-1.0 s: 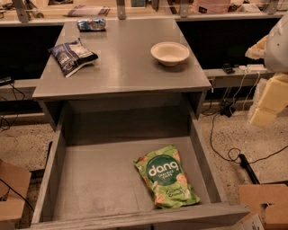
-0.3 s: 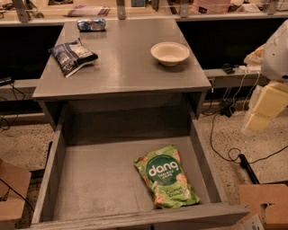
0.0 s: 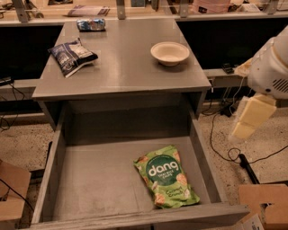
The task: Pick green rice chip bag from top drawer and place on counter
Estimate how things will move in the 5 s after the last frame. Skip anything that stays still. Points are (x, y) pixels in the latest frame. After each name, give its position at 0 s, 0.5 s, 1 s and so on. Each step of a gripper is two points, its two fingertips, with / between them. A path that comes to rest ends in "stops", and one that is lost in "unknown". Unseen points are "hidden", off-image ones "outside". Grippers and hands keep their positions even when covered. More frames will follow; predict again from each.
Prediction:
green rice chip bag: (166, 177) (166, 177) (166, 177) (166, 177) (166, 177) (166, 176) (166, 176) (165, 175) (165, 177) (164, 156) (164, 135)
robot gripper: (235, 139)/(235, 71) (220, 149)/(220, 88) (212, 155)/(213, 99) (193, 173)/(195, 122) (180, 188)/(184, 142) (174, 196)/(178, 156) (172, 199)/(176, 164) (174, 194)/(176, 173) (173, 190)/(175, 179) (172, 168)/(174, 157) (171, 146)/(173, 136)

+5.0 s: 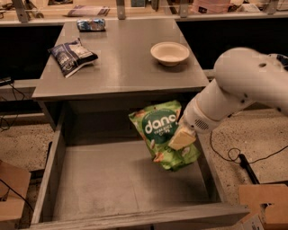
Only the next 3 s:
green rice chip bag: (164, 135) (153, 100) (149, 84) (148, 79) (140, 71) (129, 62) (118, 51)
robot gripper: (171, 146)/(173, 136) (163, 113)/(165, 102) (159, 98)/(162, 87) (158, 94)/(161, 83) (151, 86)/(153, 75) (141, 75)/(142, 64) (130, 62)/(131, 53)

